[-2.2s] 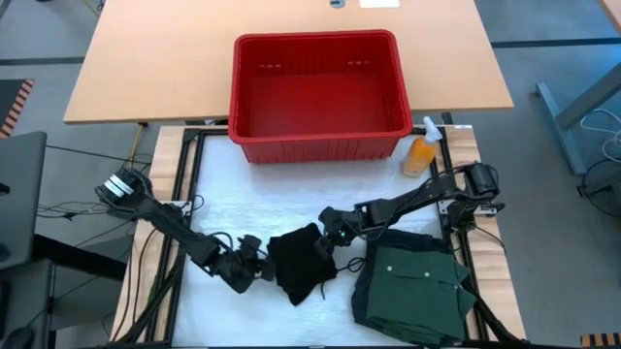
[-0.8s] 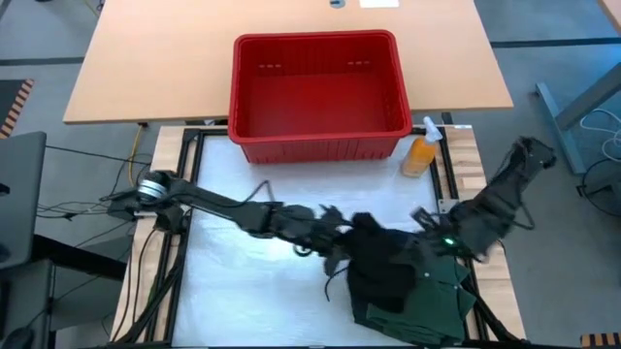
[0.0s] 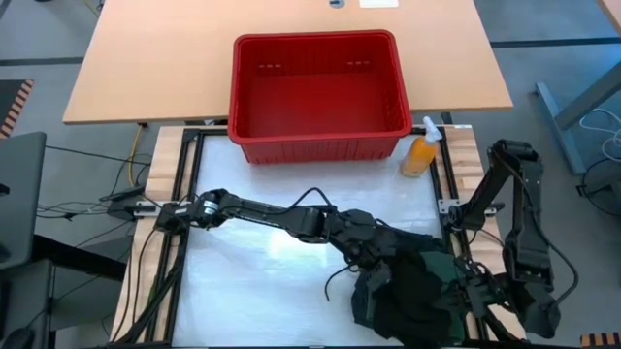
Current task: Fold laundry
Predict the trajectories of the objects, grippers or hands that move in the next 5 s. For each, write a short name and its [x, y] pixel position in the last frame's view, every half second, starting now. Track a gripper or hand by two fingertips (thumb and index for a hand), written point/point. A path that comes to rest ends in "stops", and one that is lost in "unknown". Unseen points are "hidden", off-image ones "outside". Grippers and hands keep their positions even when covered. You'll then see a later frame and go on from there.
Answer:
folded black garment: [412, 294] [417, 289] [418, 280] [420, 275] stops
left gripper: [401, 269]/[399, 272] [402, 267]/[400, 269] [409, 264]/[408, 268] [417, 263]/[416, 267] [420, 258]/[416, 270] [419, 253]/[412, 276] [420, 252]/[412, 275] [420, 252]/[412, 274] [424, 252]/[414, 272] [427, 251]/[416, 270] [427, 250]/[419, 270]
right gripper: [436, 299]/[437, 302] [447, 279]/[449, 283] [446, 272]/[448, 276] [445, 264]/[448, 270] [445, 257]/[452, 268] [442, 255]/[453, 273] [434, 262]/[440, 280] [427, 270]/[427, 288] [425, 279]/[425, 295] [424, 287]/[424, 301] [420, 290]/[419, 306]

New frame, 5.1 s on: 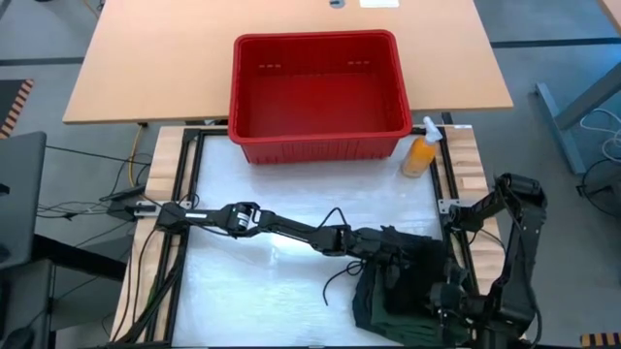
folded black garment: [419, 275] [418, 275] [417, 274] [418, 272] [420, 271] [421, 271] [411, 250] [402, 229] [394, 212] stops
folded green garment: [417, 299] [417, 299] [417, 298] [417, 298] [417, 298] [418, 296] [410, 276] [402, 256] [396, 240] stops
dark navy drawstring shorts: [404, 287] [404, 287] [404, 287] [404, 287] [404, 287] [404, 287] [396, 269] [388, 251] [381, 237] stops
left gripper: [427, 250]/[420, 270] [421, 238]/[411, 263] [416, 240]/[403, 266] [413, 257]/[401, 279] [411, 252]/[398, 273] [400, 244]/[388, 264] [376, 222]/[367, 241] [353, 200]/[346, 218] [334, 182]/[330, 202] [337, 180]/[337, 211] [340, 180]/[342, 219]
right gripper: [419, 291]/[418, 306] [417, 291]/[416, 306] [418, 289]/[417, 304] [424, 287]/[424, 300] [443, 304]/[443, 318] [437, 312]/[436, 331] [428, 299]/[427, 317] [420, 285]/[418, 304] [414, 266]/[413, 285] [419, 224]/[424, 244] [422, 194]/[431, 214]

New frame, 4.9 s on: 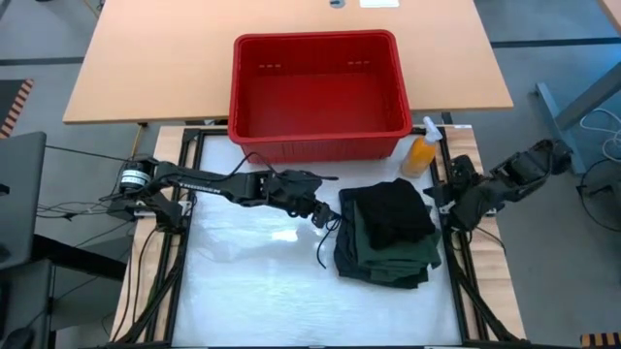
folded black garment: [394, 212] [398, 219] [401, 226] [402, 232] [399, 237] [395, 247] [394, 247] [393, 246] [394, 245] stops
folded green garment: [396, 240] [396, 242] [395, 243] [393, 244] [389, 246] [385, 252] stops
left gripper: [339, 178]/[342, 218] [346, 189]/[346, 223] [352, 199]/[350, 228] [360, 208]/[356, 233] [368, 213]/[364, 239] stops
right gripper: [423, 191]/[433, 210] [419, 208]/[425, 227] [416, 224]/[417, 244] [411, 238]/[410, 256] [404, 244]/[403, 261] [400, 249]/[397, 266] [398, 255]/[392, 276] [395, 259]/[386, 285] [397, 256]/[391, 281] [403, 256]/[400, 277] [409, 256]/[408, 273]

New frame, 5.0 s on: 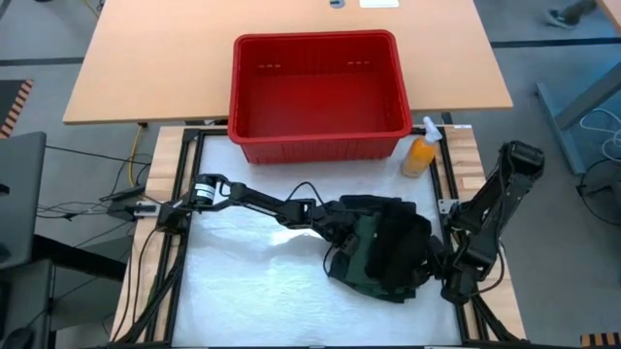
folded black garment: [399, 246] [399, 246] [398, 245] [395, 244] [389, 229] [386, 169] [369, 94] [349, 30] [330, 19] [326, 44] [325, 85]
folded green garment: [384, 254] [383, 251] [381, 249] [377, 247] [369, 231] [356, 173] [339, 100] [322, 37] [309, 21] [309, 53] [316, 94]
dark navy drawstring shorts: [376, 246] [373, 244] [372, 241] [372, 238] [369, 219] [356, 156] [341, 108] [327, 72] [313, 60] [312, 75] [317, 98]
left gripper: [373, 213]/[367, 238] [372, 212]/[366, 237] [372, 210]/[365, 234] [372, 205]/[364, 229] [363, 196]/[359, 208] [334, 164]/[334, 171] [318, 107]/[319, 112] [306, 52]/[307, 57] [296, 33]/[296, 38] [296, 60]/[295, 65] [305, 100]/[302, 104]
right gripper: [409, 256]/[408, 273] [408, 256]/[407, 270] [407, 256]/[406, 266] [404, 254]/[402, 262] [402, 237]/[400, 243] [396, 186]/[395, 192] [377, 111]/[377, 116] [356, 45]/[357, 50] [334, 35]/[335, 40] [328, 62]/[330, 66] [328, 96]/[331, 99]
hand on the left: outside outside outside outside outside outside outside outside [272, 288]/[264, 269] [278, 292]/[271, 274] [284, 315]/[278, 299]
hand on the right: outside outside outside outside outside outside outside outside [333, 286]/[347, 271] [349, 296]/[361, 280] [358, 315]/[368, 299]

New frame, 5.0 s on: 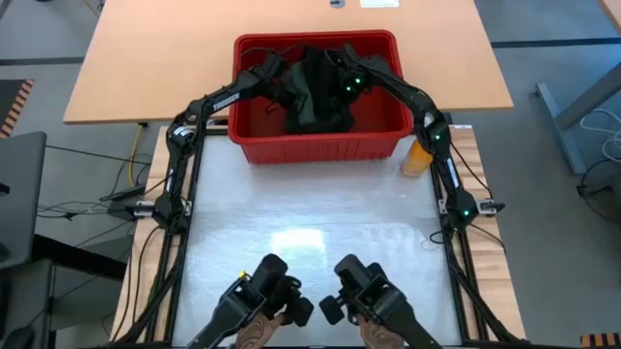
folded black garment: [325, 85] [320, 90] [318, 93] [317, 93] [313, 93] [311, 93] stops
left gripper: [305, 100]/[302, 104] [294, 96]/[284, 109] [296, 86]/[285, 99] [317, 93]/[307, 105] [314, 103]/[303, 113] [309, 96]/[298, 109] [306, 84]/[295, 102] [289, 82]/[281, 98] [275, 84]/[270, 97] [282, 122]/[280, 132] [292, 168]/[292, 177]
right gripper: [328, 96]/[331, 99] [326, 98]/[329, 102] [325, 99]/[329, 103] [325, 99]/[329, 103] [324, 90]/[335, 104] [315, 83]/[328, 101] [304, 77]/[317, 97] [306, 72]/[318, 90] [315, 73]/[324, 87] [346, 124]/[349, 132] [364, 183]/[365, 189]
hand on the left: [284, 315]/[278, 299] [261, 331]/[256, 315] outside outside [279, 331]/[274, 316] [272, 336]/[267, 322] [263, 342]/[258, 330] outside outside outside outside
hand on the right: [358, 315]/[368, 299] [359, 319]/[369, 303] [360, 322]/[370, 305] [358, 324]/[370, 307] [363, 329]/[374, 313] [354, 332]/[366, 316] [341, 334]/[354, 319] outside outside outside outside

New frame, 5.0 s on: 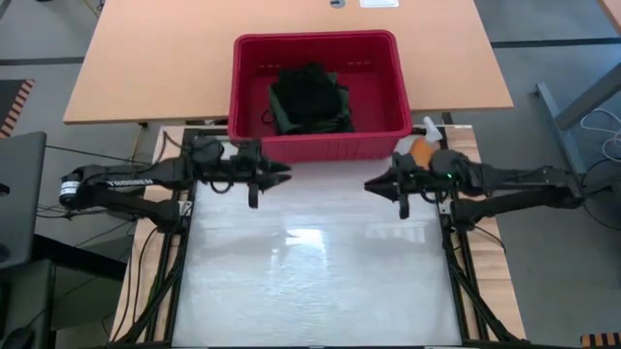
left gripper: [292, 168]/[292, 177] [274, 189]/[274, 198] [254, 195]/[253, 201] [246, 196]/[246, 202] [243, 200]/[243, 205] [241, 196]/[241, 202] [242, 190]/[243, 198] stops
right gripper: [364, 183]/[365, 189] [383, 198]/[384, 201] [387, 197]/[387, 200] [383, 205]/[383, 208] stops

